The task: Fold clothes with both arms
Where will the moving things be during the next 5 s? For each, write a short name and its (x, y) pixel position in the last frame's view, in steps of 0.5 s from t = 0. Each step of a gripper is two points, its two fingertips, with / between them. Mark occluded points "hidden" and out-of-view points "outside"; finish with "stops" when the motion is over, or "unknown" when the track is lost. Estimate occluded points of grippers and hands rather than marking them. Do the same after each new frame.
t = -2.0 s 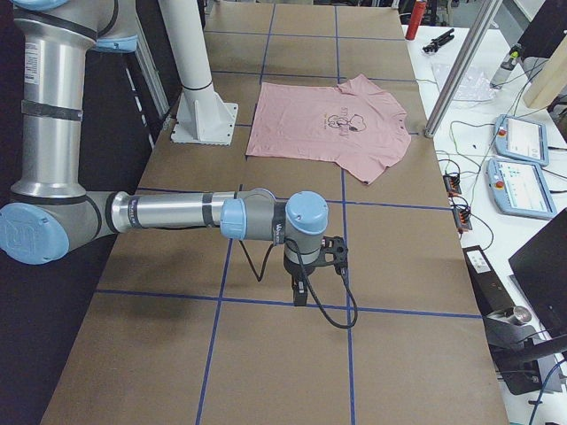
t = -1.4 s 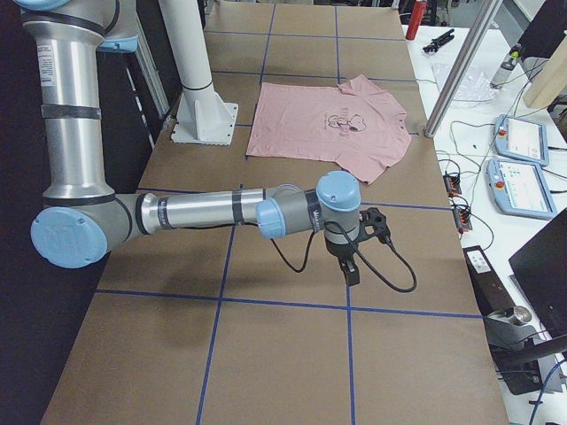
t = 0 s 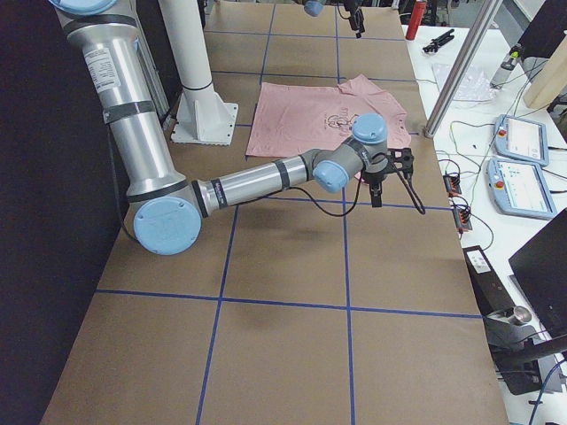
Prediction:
robot's right gripper: (376, 180)/(378, 204) (374, 166)/(372, 184) (375, 169)/(372, 184) (374, 173)/(372, 186) (371, 175)/(370, 186) (369, 178)/(369, 187) (368, 180)/(368, 180) (366, 153)/(366, 154) (365, 136)/(365, 137) (367, 136)/(367, 136) (375, 127)/(371, 136)

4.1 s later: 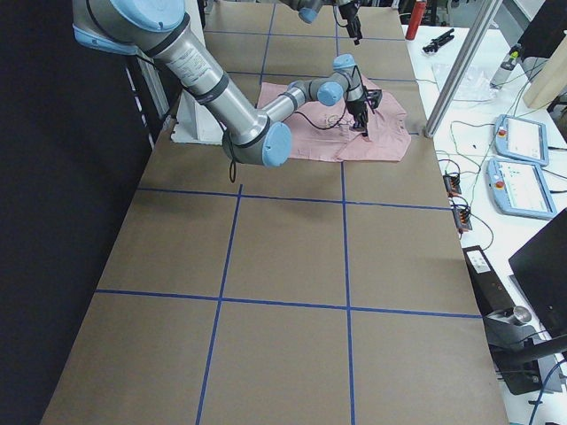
robot's left gripper: (359, 41)/(356, 46) (359, 41)/(356, 47) (358, 44)/(355, 50) (361, 52)/(359, 59) (362, 66)/(362, 71) (361, 73)/(361, 77) (359, 75)/(359, 80) (359, 77)/(359, 79) (361, 77)/(361, 77) (363, 82)/(363, 82) (360, 96)/(360, 96)
robot's right gripper: (365, 136)/(365, 136) (368, 135)/(368, 137) (376, 127)/(372, 137) (379, 147)/(379, 164) (378, 162)/(380, 182) stops

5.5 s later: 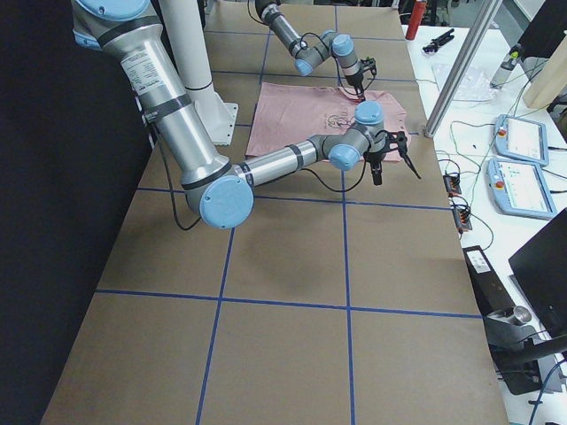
robot's left gripper: (362, 101)/(362, 102) (355, 93)/(354, 101) (337, 78)/(332, 86) (309, 79)/(304, 85) (280, 84)/(280, 89) (269, 84)/(269, 89) (265, 82)/(265, 87) (264, 84)/(264, 88) stops
robot's right gripper: (376, 163)/(378, 183) (365, 149)/(365, 169) (321, 124)/(316, 142) (276, 125)/(268, 140) (260, 129)/(252, 143) stops

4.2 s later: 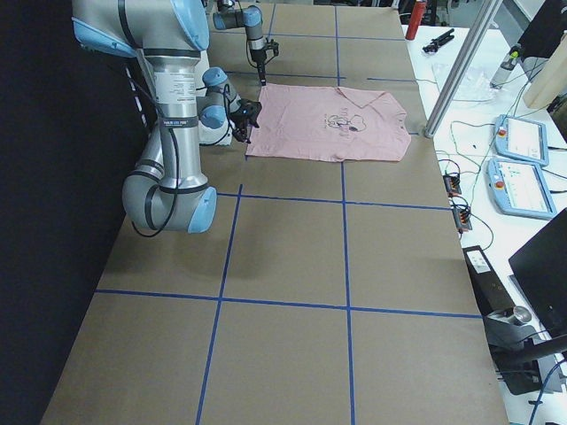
robot's left gripper: (264, 84)/(264, 87) (264, 85)/(264, 88) (264, 87)/(264, 87) (263, 87)/(263, 87) (263, 86)/(263, 87) (263, 86)/(263, 87) (263, 86)/(263, 87) (263, 86)/(263, 87) (262, 86)/(262, 86) (259, 70)/(259, 70) (261, 40)/(261, 40)
robot's right gripper: (257, 129)/(250, 143) (257, 129)/(250, 143) (257, 129)/(250, 143) (256, 134)/(249, 145) (255, 144)/(250, 153) (255, 146)/(249, 156) (254, 148)/(249, 157) (252, 152)/(251, 153) (253, 150)/(253, 150) (249, 131)/(249, 131) (240, 110)/(240, 111)

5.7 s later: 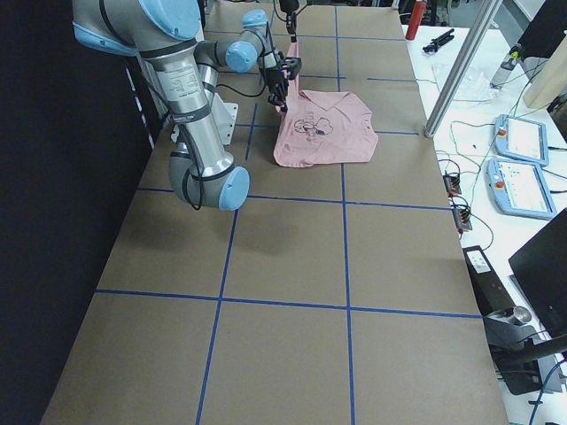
pink printed T-shirt: (321, 126) (329, 125) (334, 125) (335, 127) (336, 128) (336, 128) (336, 128) (336, 128) (335, 127) (334, 122) (339, 117)
robot's left gripper: (291, 44)/(291, 44) (322, 52)/(322, 53) (348, 69)/(348, 69) (353, 78)/(353, 79) (352, 71)/(350, 78) (325, 66)/(322, 75) (304, 87)/(304, 93) (302, 90)/(302, 95) (300, 93)/(300, 94) (312, 84)/(312, 84) (354, 73)/(354, 73)
robot's right gripper: (282, 111)/(282, 111) (324, 128)/(324, 128) (358, 147)/(358, 147) (367, 154)/(367, 154) (369, 140)/(366, 152) (360, 140)/(358, 156) (358, 139)/(356, 155) (358, 139)/(356, 155) (358, 139)/(356, 155) stops

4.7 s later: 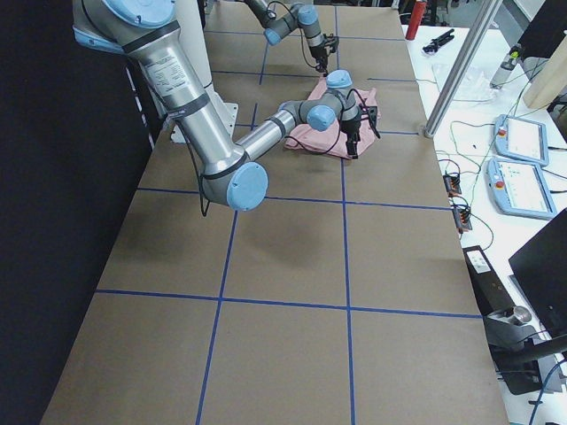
pink printed T-shirt: (333, 120) (343, 115) (352, 110) (360, 106) (360, 106) (360, 106) (360, 106) (356, 108) (353, 110) (348, 113) (335, 119)
robot's left gripper: (326, 77)/(326, 78) (366, 75)/(366, 75) (382, 71)/(381, 73) (378, 60)/(374, 70) (376, 56)/(369, 67) stops
robot's right gripper: (358, 142)/(355, 158) (357, 144)/(355, 160) (356, 144)/(354, 160) (354, 130)/(348, 145) (344, 121)/(336, 133) (336, 124)/(328, 135) (332, 127)/(326, 135) (329, 131)/(326, 136) (328, 133)/(328, 133) (321, 131)/(320, 132) (291, 128)/(290, 129)

